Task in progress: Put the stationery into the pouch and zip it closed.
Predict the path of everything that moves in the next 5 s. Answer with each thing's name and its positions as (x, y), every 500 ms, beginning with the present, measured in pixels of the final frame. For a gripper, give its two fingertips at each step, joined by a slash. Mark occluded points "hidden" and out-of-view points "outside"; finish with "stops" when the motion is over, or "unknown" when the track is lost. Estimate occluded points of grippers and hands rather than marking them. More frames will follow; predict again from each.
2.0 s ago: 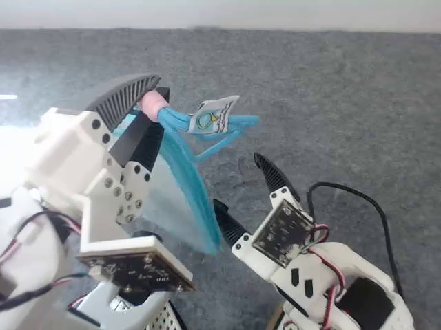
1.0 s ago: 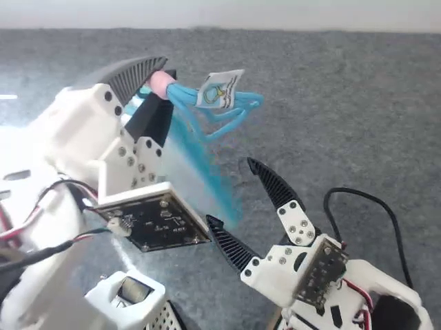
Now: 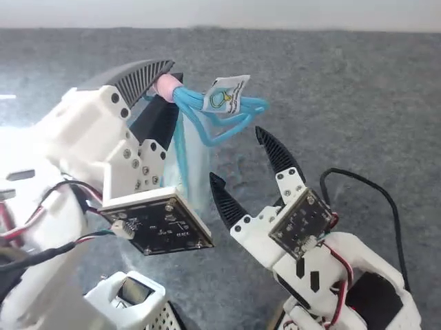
blue-trimmed mesh zipper pouch: (175, 150) (172, 148) (187, 148) (190, 199) (184, 190) (179, 181) (179, 183) (182, 182) (181, 146) (177, 149) (172, 151)
left gripper: (174, 62)/(181, 74) (172, 62)/(180, 74) (181, 68)/(187, 80) (173, 86)/(182, 98) (165, 91)/(175, 102) (157, 97)/(168, 107) (158, 95)/(169, 105) (163, 81)/(174, 93) (166, 51)/(176, 65) (168, 50)/(178, 64) (169, 49)/(180, 64)
right gripper: (211, 173)/(256, 126) (196, 182)/(238, 137) (212, 172)/(260, 135) (207, 166)/(241, 151) (212, 182)/(251, 156) (217, 197)/(260, 160) (216, 211)/(255, 165) (215, 218)/(248, 167) (224, 199)/(263, 156) (212, 199)/(247, 157) (201, 199)/(232, 158)

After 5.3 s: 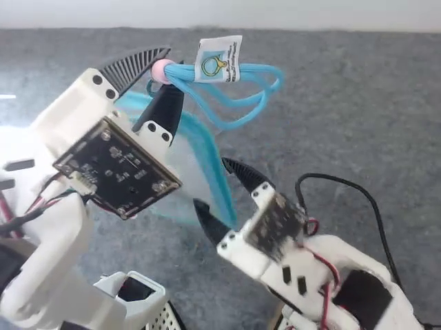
blue-trimmed mesh zipper pouch: (170, 153) (167, 160) (173, 160) (187, 156) (201, 161) (215, 193) (214, 194) (213, 193) (214, 192) stops
left gripper: (170, 49)/(181, 64) (177, 52)/(186, 69) (173, 61)/(183, 76) (164, 73)/(173, 83) (157, 86)/(167, 91) (163, 102)/(172, 106) (164, 112)/(173, 116) (155, 119)/(166, 124) (153, 122)/(164, 129) (153, 125)/(164, 133) (152, 132)/(162, 144)
right gripper: (194, 199)/(223, 158) (193, 193)/(211, 174) (197, 186)/(210, 176) (206, 176)/(216, 169) (216, 166)/(223, 161) (227, 154)/(234, 150) (227, 149)/(234, 144) (217, 157)/(226, 150) (228, 151)/(241, 141) (245, 141)/(260, 127) (228, 123)/(253, 112)

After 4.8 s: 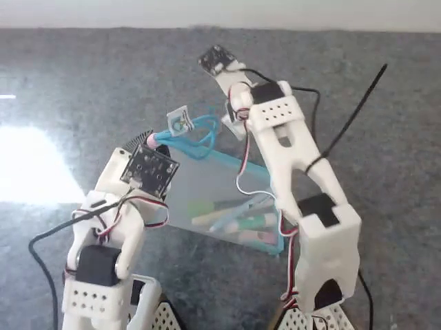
blue-trimmed mesh zipper pouch: (216, 194) (217, 195) (215, 201) (220, 199) (220, 199) (218, 201) (216, 204) (214, 206) (215, 212) (217, 218) (216, 222)
left gripper: (152, 131)/(163, 143) (151, 133)/(161, 146) (152, 135)/(162, 148) (147, 128)/(156, 142) (150, 129)/(158, 143) (147, 128)/(157, 142) (142, 130)/(152, 143) (136, 133)/(145, 146) (135, 152)/(145, 162) (135, 172)/(145, 179) (124, 199)/(133, 203)
right gripper: (228, 124)/(251, 110) (227, 120)/(256, 115) (206, 142)/(236, 136) (211, 138)/(241, 129) (216, 126)/(249, 124) (208, 139)/(238, 134) (205, 158)/(231, 149) (205, 181)/(225, 168) (205, 191)/(223, 178) (205, 202)/(220, 189) (201, 204)/(215, 193)

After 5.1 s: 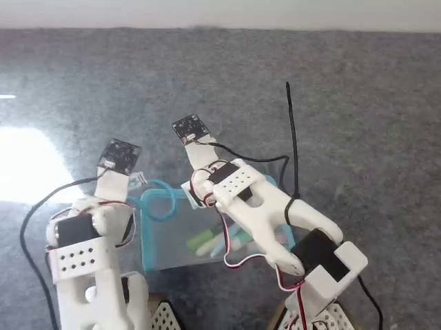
blue-trimmed mesh zipper pouch: (215, 223) (216, 228) (207, 244) (212, 220) (218, 195) (218, 191) (215, 191) (209, 186) (198, 184) (194, 180) (212, 161)
left gripper: (120, 205)/(130, 208) (123, 234)/(130, 240) (111, 254)/(118, 260) (131, 202)/(139, 207) (152, 150)/(161, 154) (149, 155)/(158, 159) (139, 175)/(148, 180) (124, 200)/(132, 206) (113, 224)/(120, 230) (104, 199)/(113, 205) (135, 137)/(144, 143)
right gripper: (199, 204)/(214, 193) (199, 204)/(214, 193) (206, 201)/(220, 192) (199, 203)/(211, 194) (192, 205)/(202, 196) (189, 205)/(199, 197) (187, 204)/(197, 197) (186, 205)/(196, 197) (186, 205)/(196, 198) (193, 201)/(203, 193) (226, 181)/(235, 175)

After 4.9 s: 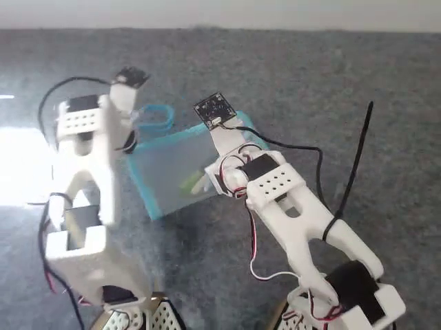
blue-trimmed mesh zipper pouch: (198, 164) (254, 152) (255, 149) (255, 149) (254, 148) (251, 150) (244, 157) (222, 153) (61, 73) (168, 73) (168, 93)
left gripper: (120, 144)/(129, 149) (179, 118)/(188, 124) (176, 123)/(185, 128) (173, 134)/(183, 139) (169, 150)/(178, 155) (163, 167)/(172, 172) (155, 187)/(164, 192) (129, 122)/(139, 128) (54, 21)/(69, 26) (146, 8)/(161, 15) (146, 3)/(161, 8)
right gripper: (223, 184)/(233, 177) (232, 170)/(242, 164) (228, 152)/(238, 148) (223, 142)/(234, 138) (220, 138)/(230, 134) (218, 135)/(228, 132) (218, 135)/(229, 132) (212, 126)/(225, 120) (248, 85)/(268, 78) (222, 112)/(252, 94) (251, 96)/(287, 87)

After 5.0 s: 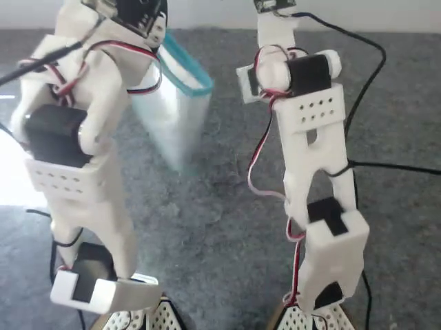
blue-trimmed mesh zipper pouch: (168, 93) (156, 103) (146, 112) (147, 118) (150, 108) (155, 136) (139, 139) (160, 128) (148, 149) (184, 135) (215, 138)
left gripper: (146, 3)/(161, 8) (119, 7)/(142, 9) (100, 12)/(129, 12) (113, 21)/(142, 21) (124, 30)/(152, 29) (127, 49)/(152, 51) (115, 59)/(138, 62) (119, 61)/(142, 65) (128, 62)/(150, 66) (159, 63)/(176, 67) (223, 80)/(237, 88)
right gripper: (251, 96)/(287, 87) (226, 132)/(268, 110) (201, 167)/(248, 130) (181, 186)/(229, 133) (175, 166)/(220, 113) (176, 157)/(224, 107) (187, 157)/(241, 107) (196, 154)/(249, 105) (208, 136)/(264, 100) (237, 126)/(298, 102) (289, 127)/(352, 116)

